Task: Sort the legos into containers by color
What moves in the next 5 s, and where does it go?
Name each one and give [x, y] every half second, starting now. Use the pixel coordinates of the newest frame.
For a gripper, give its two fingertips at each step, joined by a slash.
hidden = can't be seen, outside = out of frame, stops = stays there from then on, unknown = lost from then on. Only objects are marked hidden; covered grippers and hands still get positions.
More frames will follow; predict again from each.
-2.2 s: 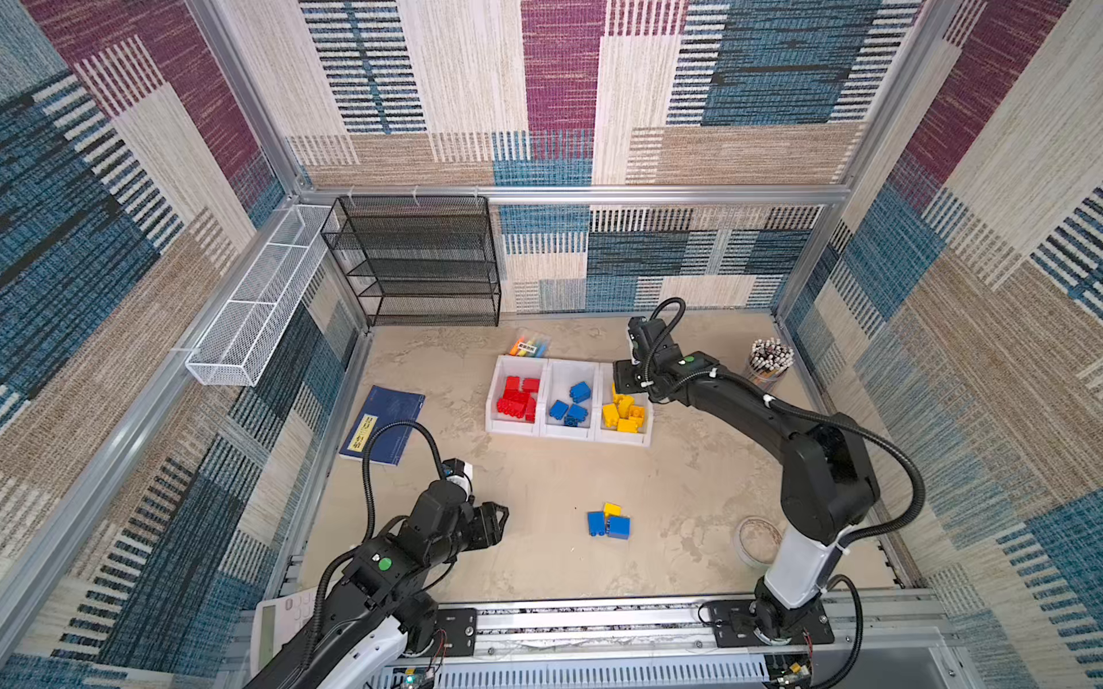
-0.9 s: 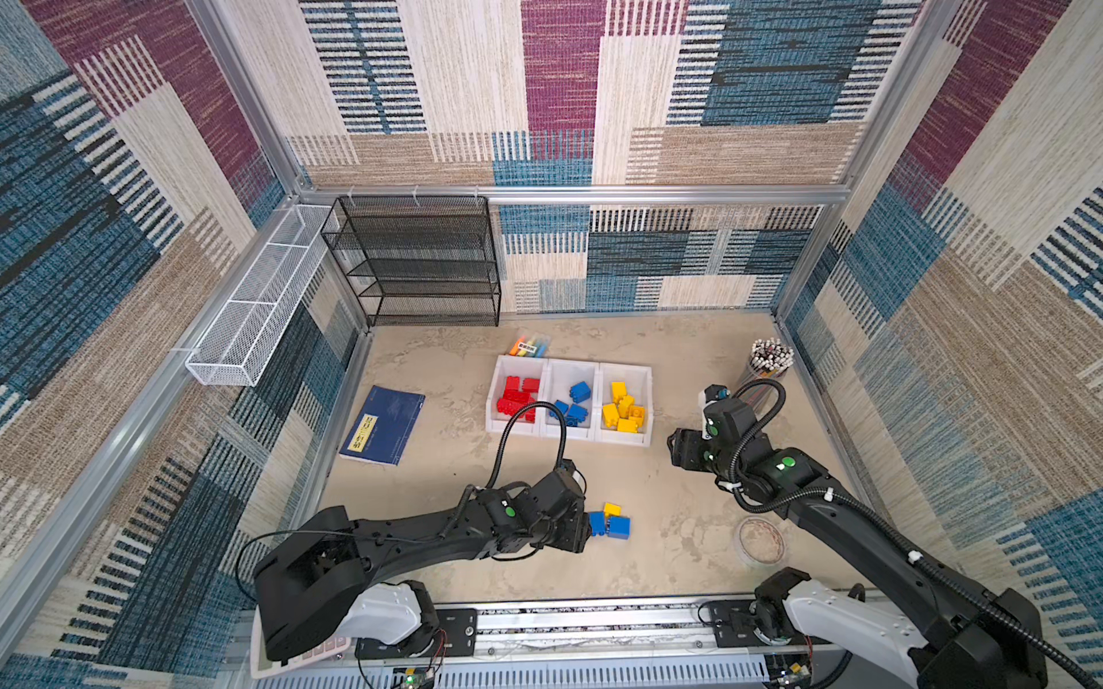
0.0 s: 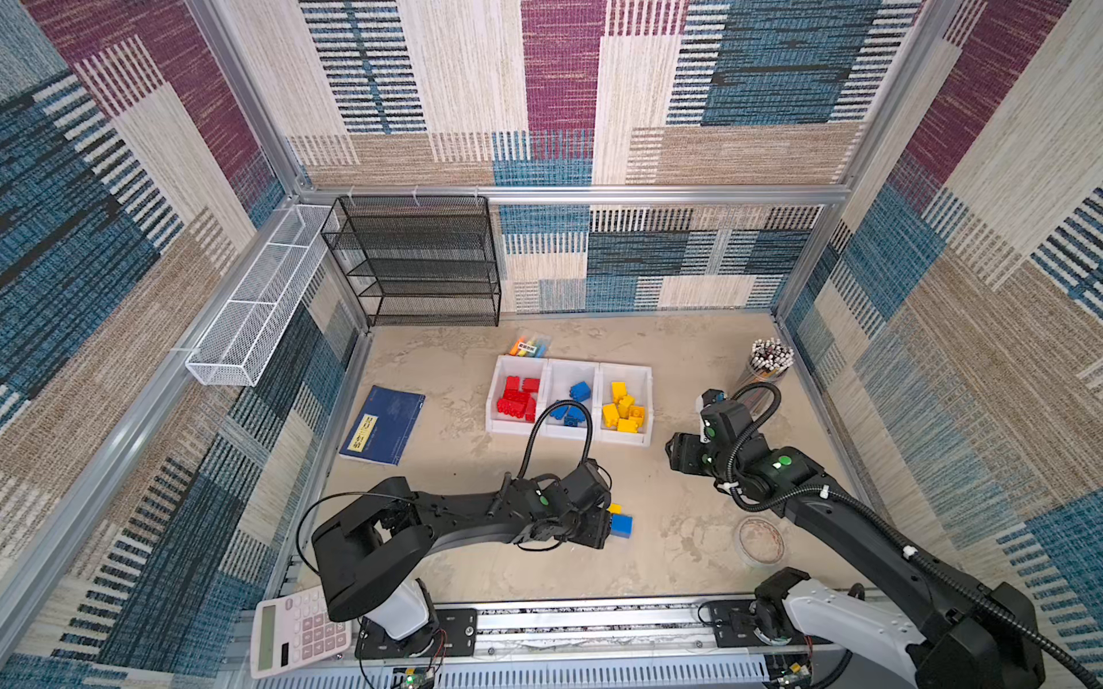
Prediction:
robot's left gripper: [581, 525]/[608, 532] [589, 520]/[609, 526] [591, 519]/[611, 525] [585, 519]/[599, 525] [560, 419]/[575, 422] [560, 387]/[579, 391] [545, 400]/[568, 405] [510, 468]/[534, 468] [495, 494]/[520, 491] [492, 503]/[516, 499] [490, 507]/[514, 503]
robot's right gripper: [666, 447]/[697, 451] [668, 449]/[698, 454] [669, 452]/[699, 457] [670, 451]/[700, 456] [671, 449]/[700, 454] [671, 452]/[700, 458] [671, 452]/[701, 458] [644, 491]/[673, 493] [613, 516]/[645, 514] [613, 521]/[644, 520] [622, 522]/[642, 521]

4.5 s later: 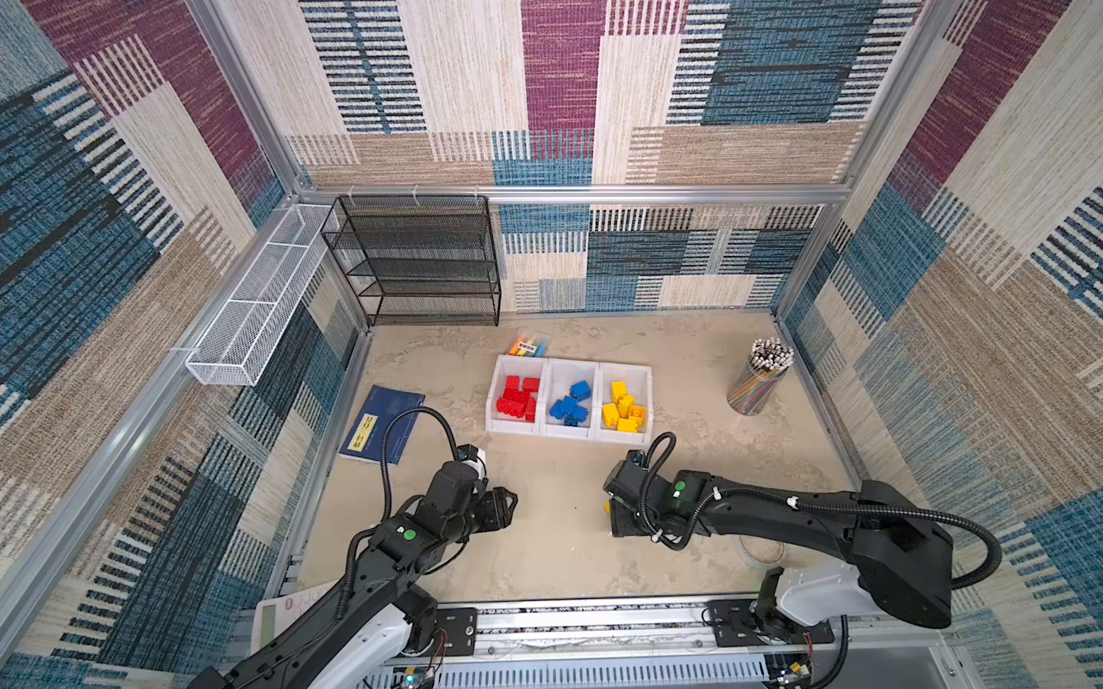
robot's right gripper: [613, 521]/[644, 520] [622, 522]/[642, 521] [607, 479]/[626, 478] [572, 378]/[589, 375] [554, 378]/[575, 373] [560, 382]/[583, 376] [601, 440]/[626, 432] [602, 496]/[625, 488] [605, 510]/[622, 504] [601, 465]/[615, 461] [603, 395]/[624, 390]

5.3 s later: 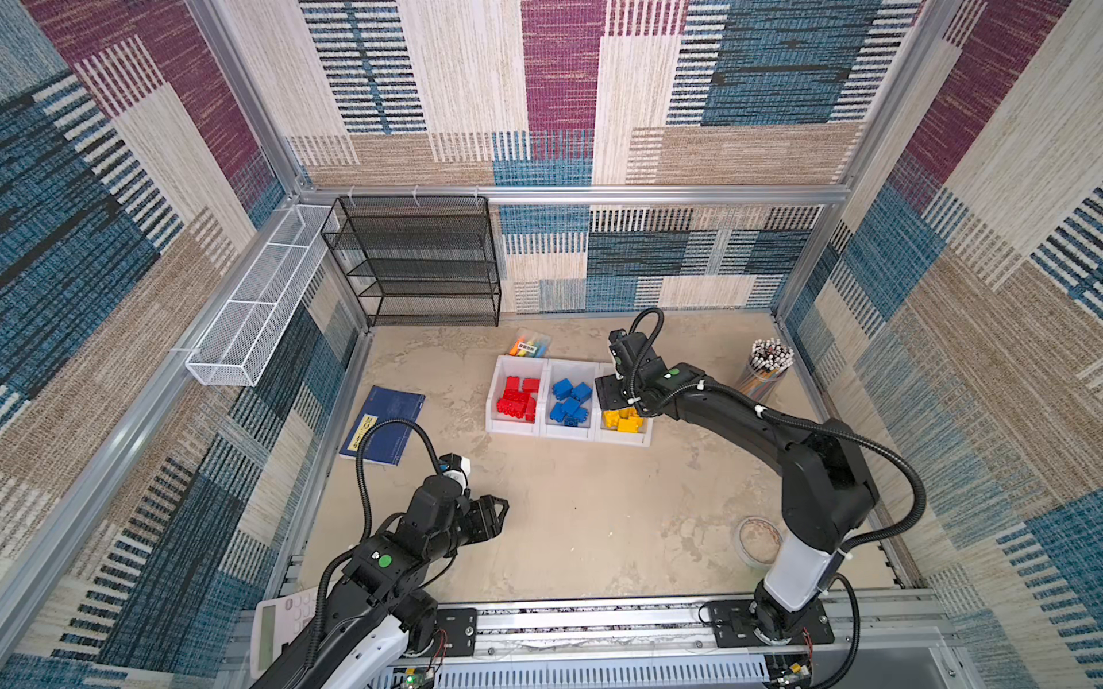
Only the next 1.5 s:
robot's left gripper: [483, 510]/[507, 504] [452, 463]/[488, 460] [401, 453]/[448, 448] [409, 419]/[452, 416]
robot's right gripper: [600, 390]/[631, 383] [682, 374]/[731, 373] [725, 410]/[774, 416] [718, 400]/[762, 406]

